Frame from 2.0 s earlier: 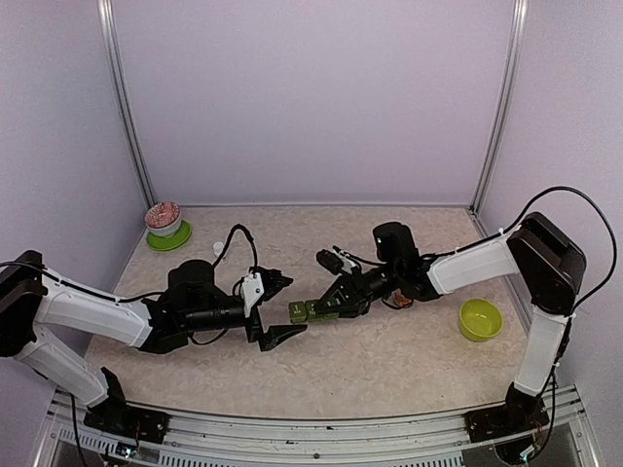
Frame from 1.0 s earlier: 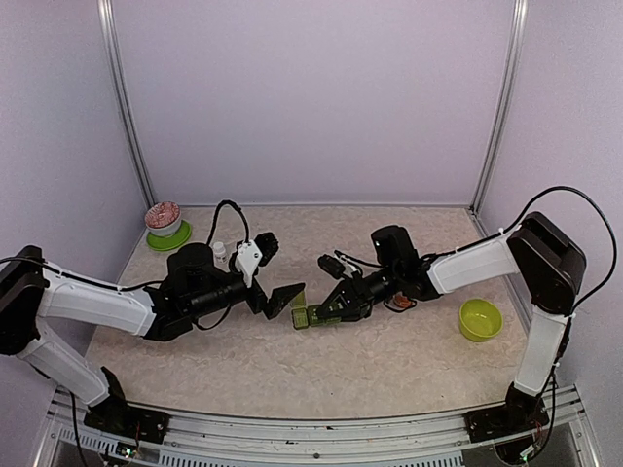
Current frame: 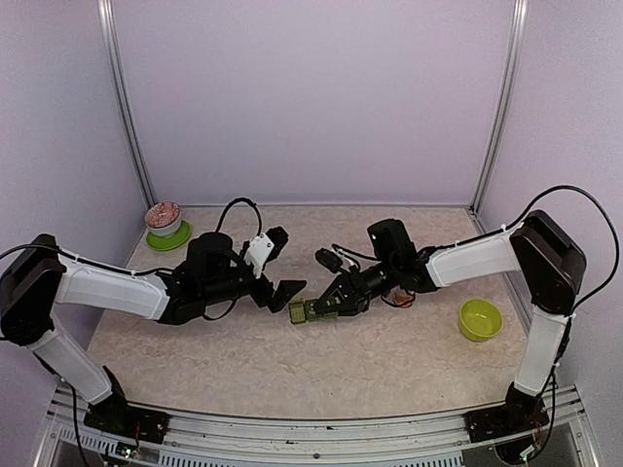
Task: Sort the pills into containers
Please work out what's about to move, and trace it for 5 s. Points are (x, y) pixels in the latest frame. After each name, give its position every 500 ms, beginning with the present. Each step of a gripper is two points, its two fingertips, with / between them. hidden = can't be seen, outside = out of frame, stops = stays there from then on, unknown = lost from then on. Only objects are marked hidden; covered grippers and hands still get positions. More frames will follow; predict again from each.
green pill organizer: (312, 309) (303, 298) (298, 308) (301, 309) (304, 309) (307, 309) (308, 309) (309, 308) (309, 308) (302, 307) (300, 305)
robot's left gripper: (279, 254)/(305, 284) (250, 235)/(283, 259) (234, 256)/(267, 279) (234, 262)/(267, 284) (236, 264)/(269, 286) (238, 266)/(270, 287) (238, 266)/(271, 288) (238, 267)/(270, 288) (238, 267)/(271, 289) (238, 267)/(271, 288) (235, 271)/(267, 293)
robot's right gripper: (315, 310)/(316, 314) (308, 298)/(309, 301) (301, 309)/(304, 311) (304, 317)/(308, 319) (308, 313)/(315, 315) (310, 302)/(322, 302) (316, 293)/(331, 290) (323, 308)/(331, 307) (324, 322)/(332, 320) (316, 314)/(324, 313) (301, 298)/(309, 297)

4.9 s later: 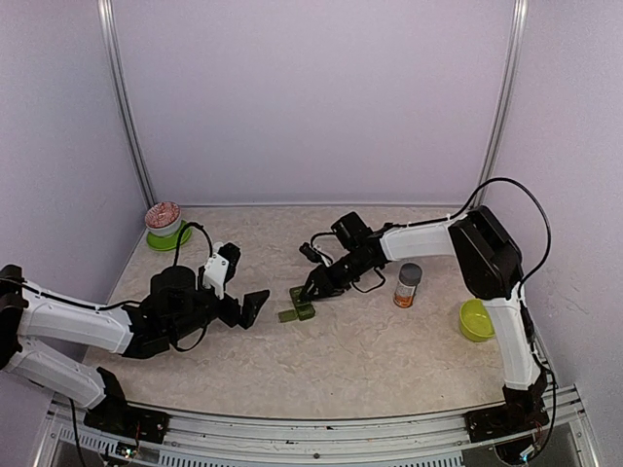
orange-labeled pill bottle with gray cap: (407, 285) (407, 285) (407, 285) (407, 285) (407, 285) (407, 285) (404, 281) (390, 280) (349, 281) (341, 282) (338, 282)
robot's left gripper: (235, 271)/(268, 292) (233, 272)/(266, 293) (237, 267)/(270, 289) (263, 236)/(297, 260) (294, 234)/(327, 259) (287, 240)/(320, 264) (280, 245)/(313, 269) (274, 244)/(309, 265) (269, 241)/(304, 259) (275, 240)/(309, 260) (310, 236)/(339, 262)
robot's right gripper: (302, 298)/(310, 297) (297, 296)/(305, 295) (311, 269)/(325, 265) (349, 252)/(377, 238) (396, 259)/(429, 252) (396, 276)/(426, 272) (399, 278)/(416, 276) (387, 278)/(402, 273) (337, 284)/(350, 274) (330, 289)/(353, 270) (363, 277)/(393, 259)

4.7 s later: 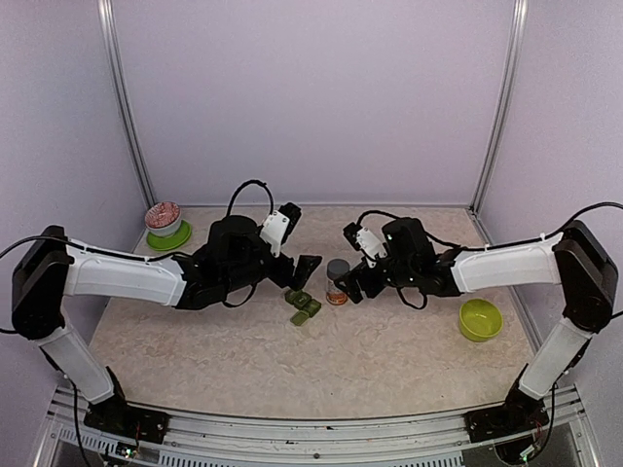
orange-labeled pill bottle with gray cap: (338, 282) (338, 282) (337, 282) (337, 280) (339, 282) (343, 272) (348, 268) stops
robot's left gripper: (287, 238)/(320, 260) (321, 242)/(348, 269) (331, 253)/(352, 276) (332, 260)/(344, 274) (335, 264)/(346, 279) (333, 249)/(343, 265) (333, 242)/(336, 262) stops
robot's right gripper: (336, 283)/(363, 261) (380, 276)/(411, 261) (385, 282)/(417, 269) (384, 284)/(416, 271) (377, 291)/(403, 274) (372, 296)/(381, 269) (375, 289)/(372, 254) (353, 284)/(347, 249) (348, 279)/(342, 252) (348, 284)/(342, 253) (347, 280)/(342, 260)

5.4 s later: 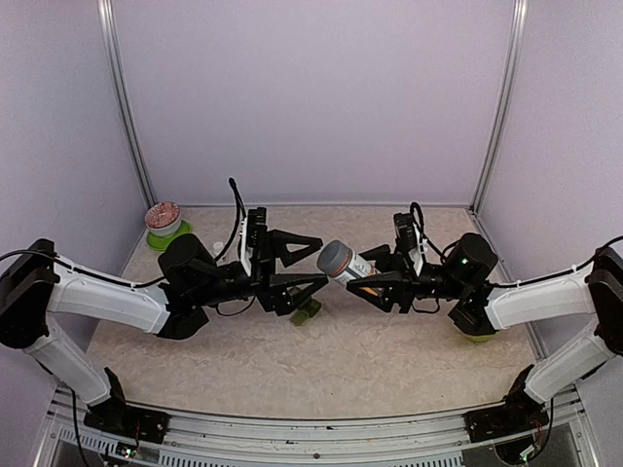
orange-labeled pill bottle with gray cap: (351, 272) (351, 291) (346, 300) (342, 304) (343, 306) (344, 306) (338, 277) (340, 260) stops
robot's left gripper: (321, 243)/(326, 278) (309, 242)/(311, 290) (313, 246)/(313, 293) (337, 252)/(334, 295) (340, 278)/(337, 304) (341, 281)/(338, 301) (323, 255)/(325, 276) (325, 238)/(328, 256) (325, 232)/(327, 249) (326, 234)/(327, 250) (328, 237)/(329, 253)
robot's right gripper: (348, 284)/(344, 264) (353, 293)/(345, 274) (351, 300)/(343, 285) (340, 304)/(335, 289) (341, 307)/(336, 291) (342, 308)/(337, 292) (367, 263)/(378, 236) (384, 265)/(394, 243) (355, 283)/(353, 258) (349, 279)/(340, 254) (341, 276)/(335, 260)

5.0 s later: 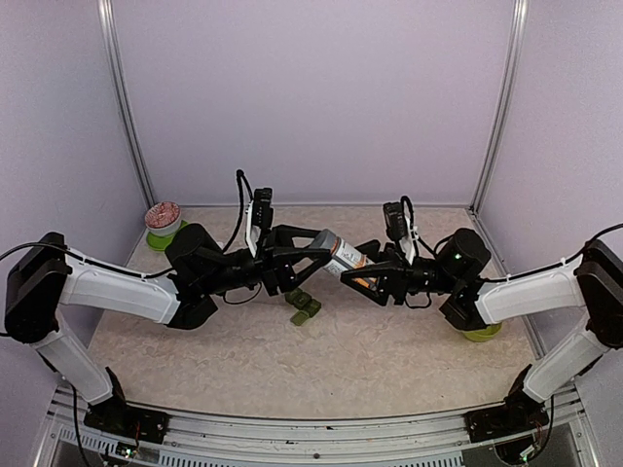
orange-labeled pill bottle with gray cap: (345, 261) (345, 264) (344, 280) (342, 287) (339, 288) (345, 278) (347, 270) (343, 270) stops
robot's left gripper: (327, 237)/(329, 253) (327, 237)/(329, 255) (309, 248)/(304, 295) (315, 263)/(307, 309) (313, 270)/(310, 293) (318, 253)/(319, 269) (324, 248)/(329, 273) (328, 242)/(328, 272) (329, 245)/(329, 276) stops
robot's right gripper: (342, 276)/(335, 259) (340, 276)/(335, 261) (343, 294)/(334, 281) (340, 302)/(327, 292) (339, 305)/(326, 295) (338, 289)/(334, 271) (337, 292)/(337, 272) (322, 305)/(321, 287) (322, 294)/(324, 276) (329, 287)/(332, 269) (334, 283)/(337, 265)

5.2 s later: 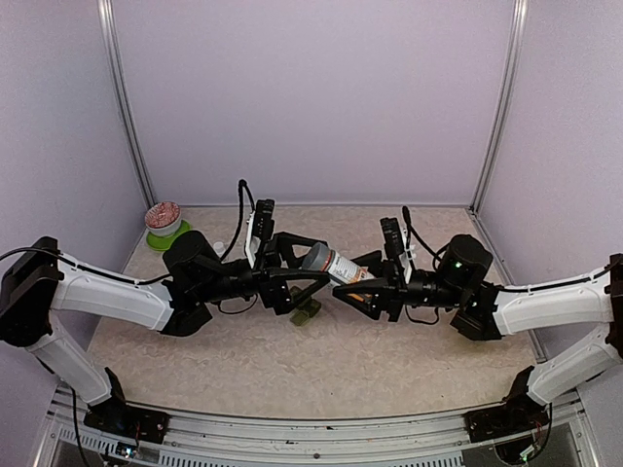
orange-labeled pill bottle with gray cap: (341, 271) (332, 291) (331, 283) (332, 276) (337, 272) (339, 271) (342, 271) (345, 272) (345, 275) (343, 278) (334, 285)
robot's left gripper: (326, 246)/(328, 277) (320, 238)/(321, 274) (320, 245)/(321, 279) (319, 249)/(321, 276) (316, 252)/(318, 277) (315, 254)/(316, 271) (319, 256)/(321, 268) (317, 256)/(323, 264) (312, 246)/(322, 256) (316, 233)/(320, 260) (324, 244)/(322, 277)
robot's right gripper: (335, 288)/(335, 269) (325, 304)/(324, 286) (324, 297)/(323, 279) (326, 289)/(327, 272) (331, 286)/(332, 269) (332, 286)/(333, 269) (335, 288)/(337, 268) (336, 287)/(341, 265) (337, 290)/(342, 268) (335, 297)/(336, 276) (325, 302)/(325, 282)

